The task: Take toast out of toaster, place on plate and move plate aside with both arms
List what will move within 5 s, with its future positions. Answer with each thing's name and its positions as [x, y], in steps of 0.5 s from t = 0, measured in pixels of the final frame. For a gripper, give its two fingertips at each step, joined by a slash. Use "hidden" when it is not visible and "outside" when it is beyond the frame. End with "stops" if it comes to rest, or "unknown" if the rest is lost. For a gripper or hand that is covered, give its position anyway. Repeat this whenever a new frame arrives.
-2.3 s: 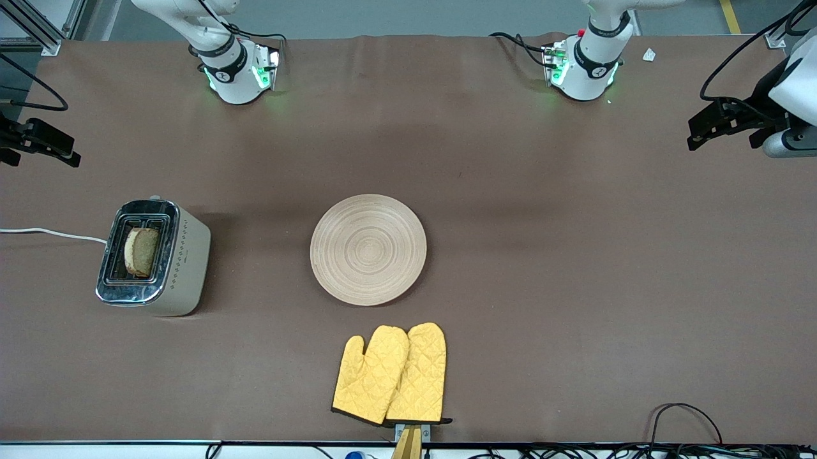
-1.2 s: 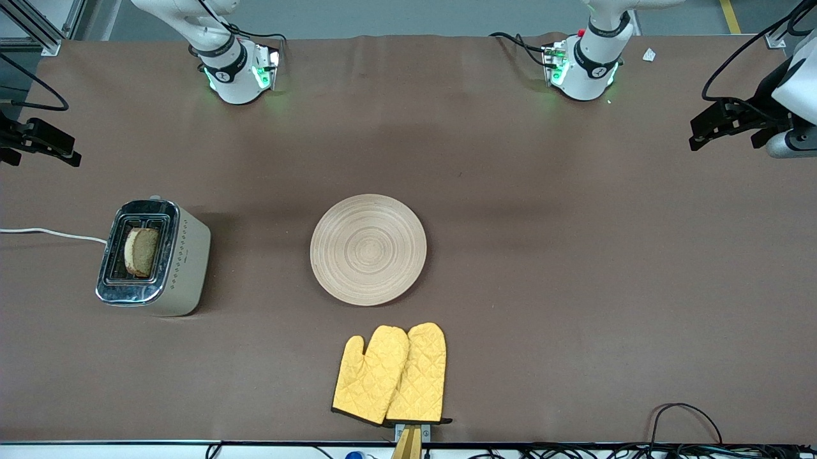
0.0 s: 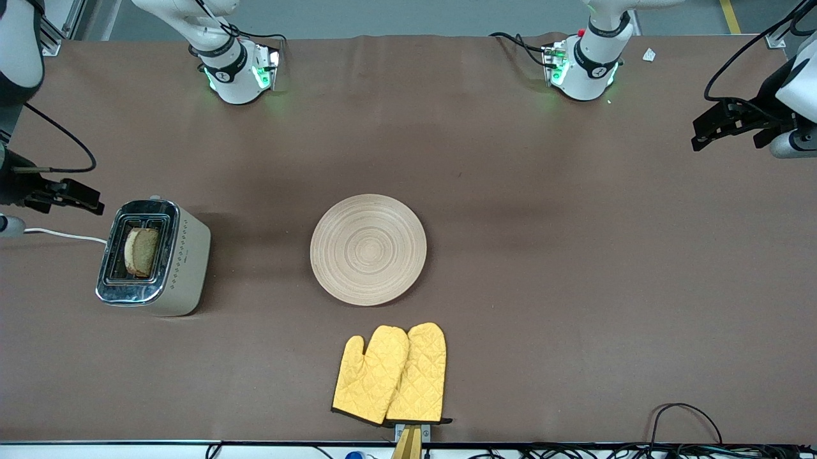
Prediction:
slice of toast: [146, 252] [146, 252] [146, 252] [146, 252] [146, 252] [145, 252] [132, 251] [129, 231] [198, 227] [292, 235] [380, 244]
robot's right gripper: [51, 208]/[100, 210] [77, 228]/[122, 229] [82, 236]/[126, 238] [100, 244]/[141, 245] [115, 247]/[146, 248] [134, 248]/[138, 248] [120, 247]/[123, 247] [101, 219]/[105, 219] [174, 215]/[178, 215] [297, 230]/[300, 230] [368, 235]/[371, 235]

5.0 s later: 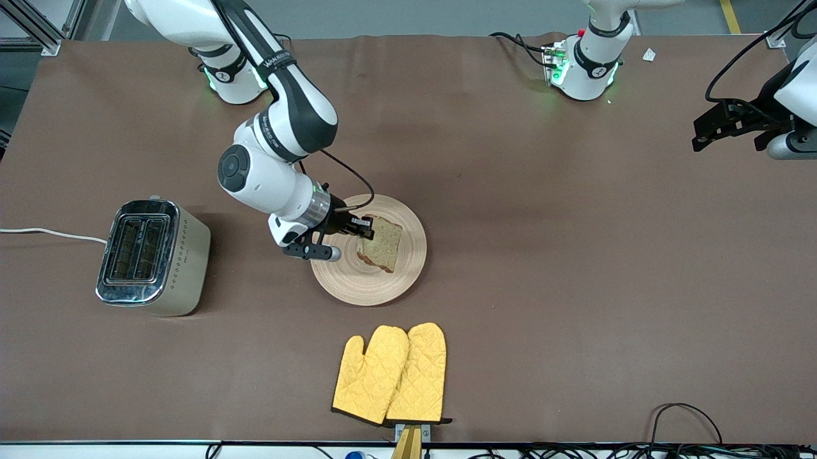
slice of toast: [380, 244] [368, 248] [355, 252] [343, 256] stops
robot's left gripper: [696, 147]/[753, 146] [697, 147]/[754, 146] [697, 147]/[754, 146] [696, 148]/[753, 147] [695, 148]/[752, 148] [692, 148]/[747, 148] [633, 175]/[677, 181] [541, 233]/[571, 242] [455, 252]/[479, 263] [417, 246]/[434, 257] [429, 253]/[441, 262]
robot's right gripper: [368, 236]/[371, 236] [345, 245]/[347, 245] [333, 249]/[336, 249] [322, 251]/[329, 251] [308, 250]/[336, 250] [294, 257]/[322, 256] [242, 264]/[274, 262] [162, 239]/[197, 238] [61, 197]/[110, 196] [22, 177]/[76, 175] [28, 177]/[83, 174]

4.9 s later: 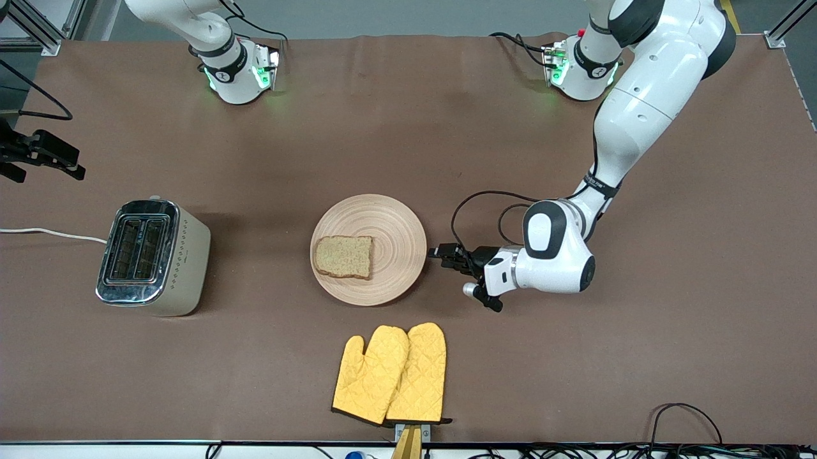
slice of toast: [343, 256] [343, 256] [343, 256] [343, 256] [345, 258] [353, 277] [390, 296] [464, 309] [553, 310] [585, 304] [587, 304]
round wooden plate: [369, 250] [369, 250] [369, 250] [369, 250] [369, 252] [380, 270] [419, 287] [495, 299] [581, 299] [609, 293] [610, 294]
robot's left gripper: [428, 252]/[440, 262] [428, 251]/[438, 258] [421, 248]/[431, 254] [413, 247]/[420, 252] [413, 253]/[415, 254] [420, 269]/[422, 270] [469, 288]/[470, 290] [553, 293]/[554, 294] [645, 290]/[645, 291] [660, 283]/[661, 283] [656, 285]/[657, 286]

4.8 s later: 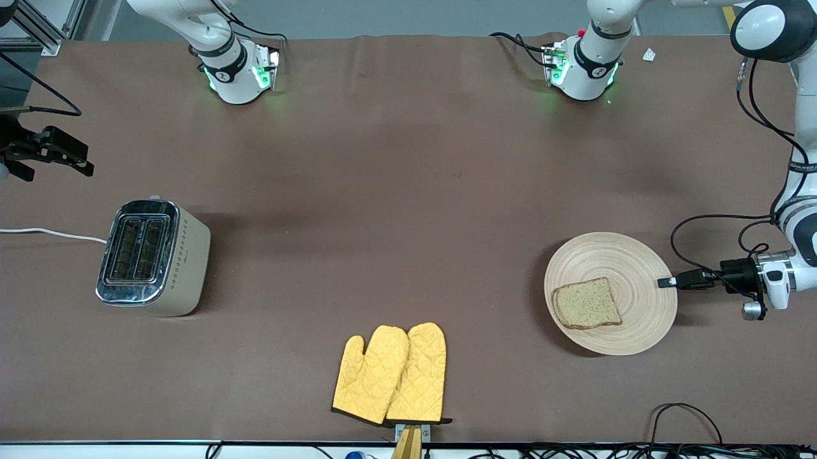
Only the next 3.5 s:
robot's left gripper: [659, 285]/[659, 285] [663, 288]/[665, 292] [698, 282]/[715, 295] [748, 230]/[783, 247] [714, 165]/[759, 170] [686, 158]/[740, 155] [706, 156]/[766, 155] [690, 136]/[750, 135]

